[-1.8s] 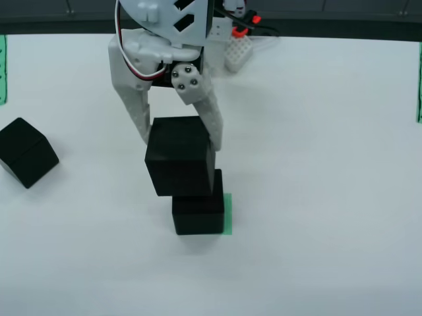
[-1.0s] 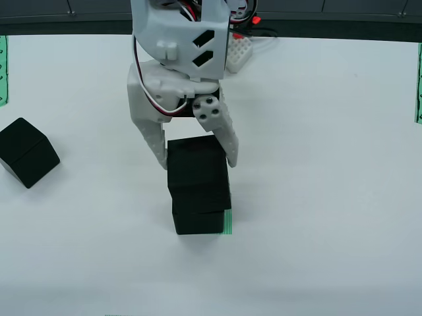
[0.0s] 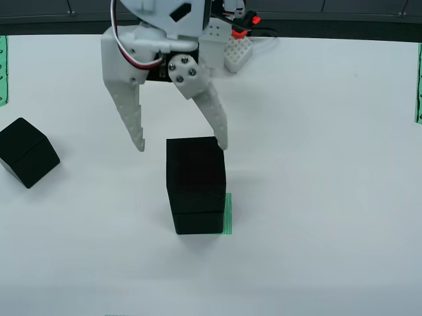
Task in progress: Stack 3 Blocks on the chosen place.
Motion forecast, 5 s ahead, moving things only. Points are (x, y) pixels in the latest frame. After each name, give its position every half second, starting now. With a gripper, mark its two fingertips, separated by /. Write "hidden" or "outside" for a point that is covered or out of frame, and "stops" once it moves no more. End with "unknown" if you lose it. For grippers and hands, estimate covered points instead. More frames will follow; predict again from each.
black cube: (26, 153) (26, 153) (26, 153) (26, 153) (25, 152) (24, 150) (31, 117) (118, 76) (164, 84) (174, 111) (176, 127)
gripper: (146, 153)/(214, 157) (29, 82)/(70, 110) outside/(19, 141) outside/(25, 154) (3, 143)/(31, 171) outside/(18, 171) outside/(31, 135) (81, 67)/(136, 82) (143, 83)/(197, 90) (141, 120)/(196, 125) (147, 138)/(201, 142)

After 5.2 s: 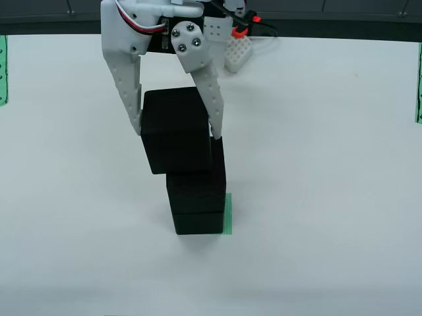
black cube: (177, 130) (177, 145) stops
gripper: (147, 139)/(201, 143) (145, 139)/(216, 145) (138, 99)/(217, 108) outside (208, 116)/(208, 116) (210, 128)/(210, 128) stops

